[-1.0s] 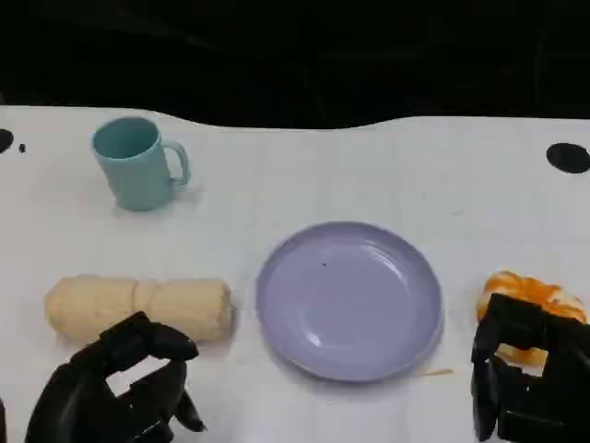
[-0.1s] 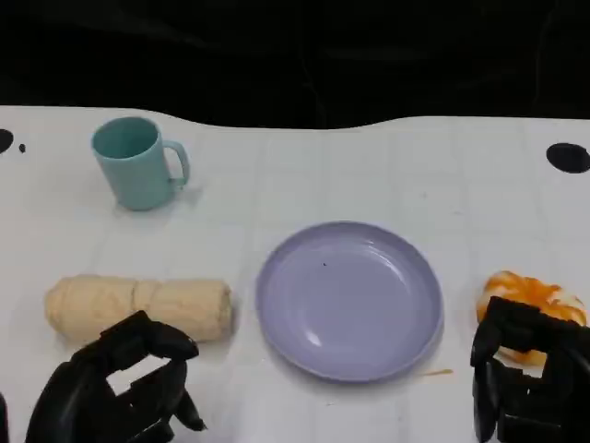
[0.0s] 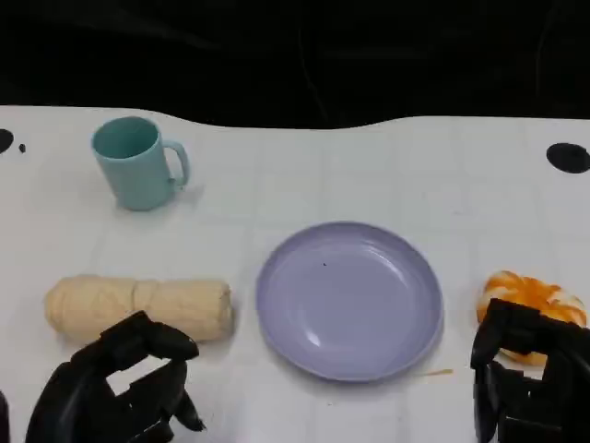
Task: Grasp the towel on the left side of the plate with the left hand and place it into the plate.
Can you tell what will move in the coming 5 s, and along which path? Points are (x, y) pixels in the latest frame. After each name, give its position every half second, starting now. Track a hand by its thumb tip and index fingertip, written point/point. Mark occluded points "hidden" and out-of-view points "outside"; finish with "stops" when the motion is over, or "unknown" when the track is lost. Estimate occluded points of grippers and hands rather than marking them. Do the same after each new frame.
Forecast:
rolled beige towel: (138, 309) (138, 309) (138, 309) (138, 309) (136, 311) (137, 307) (176, 261) (280, 243) (326, 272) (324, 295) (324, 295)
left robot hand: (180, 365)/(195, 353) (176, 355)/(199, 322) (147, 367)/(168, 252) (153, 344)/(181, 244) (148, 340)/(174, 272) (157, 337)/(178, 272) (197, 293)/(211, 222) (296, 280)/(313, 203) (329, 305)/(360, 234) (332, 310)/(371, 199) (324, 297)/(354, 187)
right robot hand: (487, 366)/(476, 364) (481, 370)/(469, 366) (477, 374)/(464, 368) (474, 375)/(461, 370) (474, 376)/(461, 372) (475, 377)/(462, 373) (475, 377)/(462, 373) (476, 377)/(462, 374) (474, 381)/(461, 377) stops

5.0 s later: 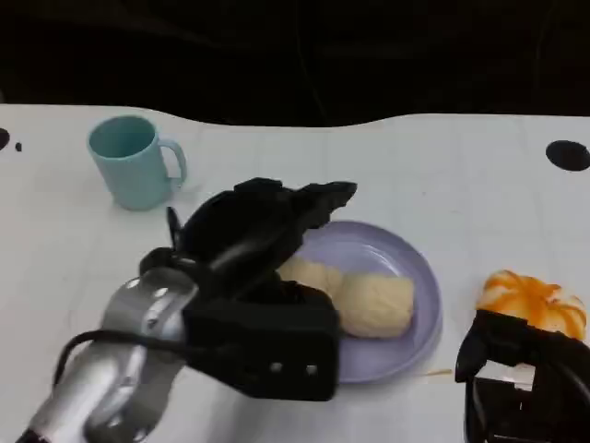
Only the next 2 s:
left robot hand: (324, 297)/(354, 187) (243, 302)/(280, 272) (193, 354)/(226, 355) (192, 384)/(212, 382) (192, 385)/(205, 382)

